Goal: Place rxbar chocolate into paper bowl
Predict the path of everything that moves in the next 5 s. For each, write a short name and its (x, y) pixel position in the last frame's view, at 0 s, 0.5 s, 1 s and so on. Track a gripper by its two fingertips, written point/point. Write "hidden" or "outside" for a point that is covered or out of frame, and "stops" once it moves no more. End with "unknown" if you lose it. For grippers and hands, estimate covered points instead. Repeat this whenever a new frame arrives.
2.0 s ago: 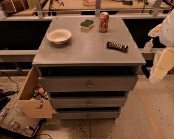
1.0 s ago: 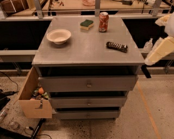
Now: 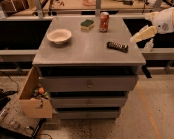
black rxbar chocolate bar: (117, 47) (117, 47) (117, 47) (117, 47) (117, 47) (117, 46) (116, 46) (116, 48) (116, 49) (115, 46) (113, 38)
robot gripper: (131, 41)/(145, 16) (125, 44)/(137, 22) (119, 46)/(129, 25) (115, 50)/(122, 29) (114, 54)/(120, 34) (113, 56)/(119, 39) (113, 56)/(116, 41) (112, 54)/(114, 44) (111, 52)/(113, 45) (111, 49)/(112, 42) (108, 41)/(110, 33)

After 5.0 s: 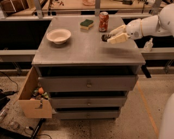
black rxbar chocolate bar: (113, 38) (102, 29) (92, 20) (80, 21) (79, 21) (73, 25) (65, 29) (61, 31) (60, 32) (60, 31) (60, 33)
robot gripper: (108, 41)/(110, 33) (97, 32)/(100, 25) (87, 24)/(89, 16) (75, 23)/(78, 16) (74, 24)/(77, 17) (68, 28)/(71, 21) (61, 32)/(63, 25) (56, 34)/(59, 27) (56, 34)/(58, 28) (55, 34)/(58, 27) (55, 36)/(59, 24)

